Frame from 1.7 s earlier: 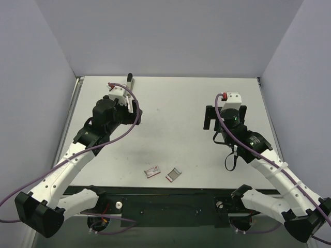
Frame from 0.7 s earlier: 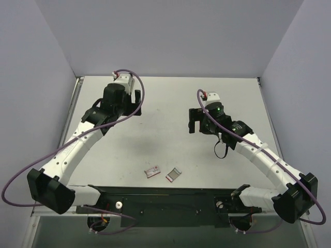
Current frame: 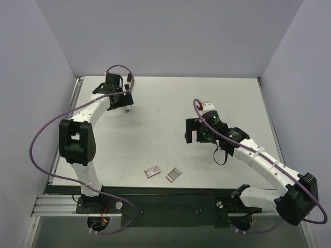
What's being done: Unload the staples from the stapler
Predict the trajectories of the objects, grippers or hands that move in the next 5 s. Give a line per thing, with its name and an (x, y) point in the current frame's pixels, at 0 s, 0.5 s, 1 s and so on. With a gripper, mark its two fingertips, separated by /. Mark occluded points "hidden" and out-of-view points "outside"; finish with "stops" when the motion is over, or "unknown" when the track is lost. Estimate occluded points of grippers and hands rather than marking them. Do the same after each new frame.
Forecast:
beige and white stapler: (126, 104) (126, 104) (126, 104) (126, 104) (126, 104) (126, 104) (129, 105) (139, 111) (153, 120) (161, 128) (163, 132)
robot's left gripper: (115, 108)/(131, 104) (118, 104)/(129, 99) (120, 98)/(126, 96) (126, 98)/(133, 95) (124, 99)/(131, 97) (127, 102)/(133, 100) (130, 102)/(130, 102) (143, 109)/(143, 109) (160, 120)/(160, 120) (164, 126)/(164, 126) (165, 129)/(165, 129)
robot's right gripper: (186, 136)/(203, 133) (184, 139)/(201, 136) (183, 140)/(200, 137) (182, 141)/(199, 137) (181, 143)/(197, 138) (181, 143)/(197, 139) (181, 144)/(197, 139) (183, 144)/(199, 140) (183, 149)/(197, 148) (174, 148)/(185, 148) (165, 147)/(175, 146)

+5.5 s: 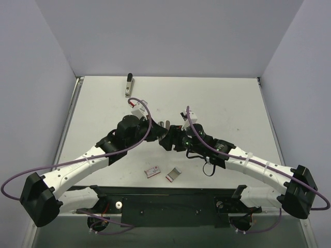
beige and white stapler: (164, 133) (165, 135) (167, 135) (173, 138) (180, 141) (176, 144) (171, 142) (170, 141) stops
robot's left gripper: (167, 130)/(167, 130) (167, 132)/(167, 132) (162, 132)/(173, 131) (156, 133)/(169, 134) (163, 136)/(171, 140) (168, 136)/(172, 145) (169, 134)/(168, 144) (166, 133)/(165, 141) (165, 130)/(163, 137) (165, 128)/(163, 135) (165, 129)/(163, 133)
robot's right gripper: (161, 142)/(170, 142) (164, 140)/(166, 140) (166, 141)/(169, 141) (175, 138)/(178, 137) (181, 149)/(184, 147) (180, 152)/(182, 150) (174, 150)/(175, 148) (173, 149)/(174, 147) (172, 148)/(173, 146) stops

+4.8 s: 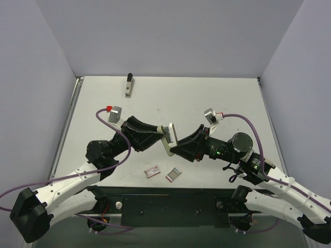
beige and white stapler: (168, 139) (169, 140) (170, 149) (170, 162) (168, 170) (168, 172) (168, 173) (168, 176) (167, 178) (167, 174) (168, 169)
robot's left gripper: (165, 129)/(163, 133) (165, 130)/(165, 134) (166, 136)/(167, 140) (169, 151)/(170, 154) (169, 160)/(169, 164) (170, 162)/(170, 166) (170, 162)/(170, 167) (170, 165)/(169, 169) (167, 163)/(167, 168) (167, 159)/(168, 164) (167, 155)/(169, 160)
robot's right gripper: (171, 147)/(172, 145) (172, 148)/(174, 144) (185, 148)/(191, 141) (177, 151)/(183, 143) (175, 163)/(178, 153) (172, 165)/(173, 158) (171, 167)/(172, 161) (171, 167)/(171, 166) (179, 177)/(180, 176) (179, 174)/(180, 170) (180, 157)/(183, 153)

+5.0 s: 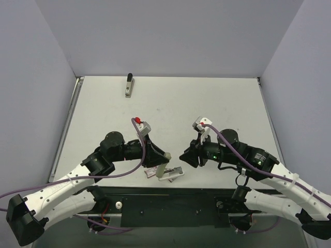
beige and white stapler: (168, 169) (170, 159) (169, 147) (165, 138) (160, 134) (157, 131) (157, 129) (154, 128) (151, 126) (149, 128) (148, 137)
robot's left gripper: (167, 155)/(169, 159) (169, 146)/(173, 149) (168, 134)/(173, 136) (163, 125)/(169, 126) (161, 118)/(166, 119) (159, 111)/(165, 111) (160, 110)/(166, 111) (161, 107)/(166, 108) (155, 109)/(160, 110) (146, 114)/(151, 115) (145, 124)/(148, 124)
robot's right gripper: (180, 156)/(183, 153) (177, 148)/(177, 148) (172, 143)/(172, 143) (166, 139)/(166, 139) (159, 135)/(159, 135) (153, 134)/(153, 134) (154, 133)/(154, 133) (157, 130)/(157, 130) (172, 129)/(172, 129) (170, 148)/(170, 148) (161, 149)/(161, 149)

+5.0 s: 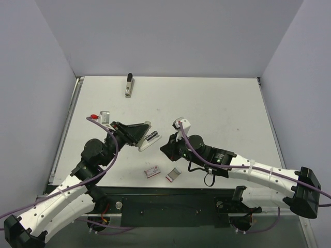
beige and white stapler: (148, 137) (146, 142) (145, 143) (146, 143) (152, 140) (140, 122) hidden (113, 103) (118, 112) stops
robot's left gripper: (145, 124)/(148, 124) (146, 130)/(149, 130) (148, 133)/(150, 133) (150, 133)/(153, 133) (154, 130)/(158, 130) (137, 112)/(143, 111) (113, 109)/(119, 107) (109, 101)/(114, 99) (110, 109)/(118, 105) (109, 111)/(119, 107) (109, 108)/(118, 104)
robot's right gripper: (161, 148)/(161, 148) (154, 142)/(154, 142) (151, 140)/(151, 140) (153, 141)/(153, 141) (172, 141)/(173, 140) (181, 148)/(184, 146) (180, 154)/(183, 152) (177, 155)/(181, 153) (175, 155)/(181, 153) stops

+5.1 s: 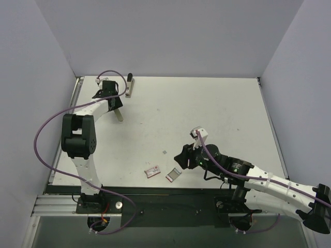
robot's left gripper: (109, 109)/(118, 105) (114, 110)/(116, 109) (115, 108)/(120, 107) (119, 109)/(124, 109) (119, 108)/(125, 108) (116, 111)/(129, 112) (115, 99)/(130, 98) (121, 84)/(135, 84) (121, 88)/(134, 88) (122, 93)/(132, 92) (126, 91)/(129, 91)
robot's right gripper: (175, 158)/(181, 155) (175, 158)/(180, 156) (176, 158)/(181, 156) (176, 159)/(181, 156) (177, 159)/(182, 156) (176, 160)/(185, 155) (176, 161)/(186, 156) (173, 162)/(183, 157) (169, 163)/(179, 157) stops

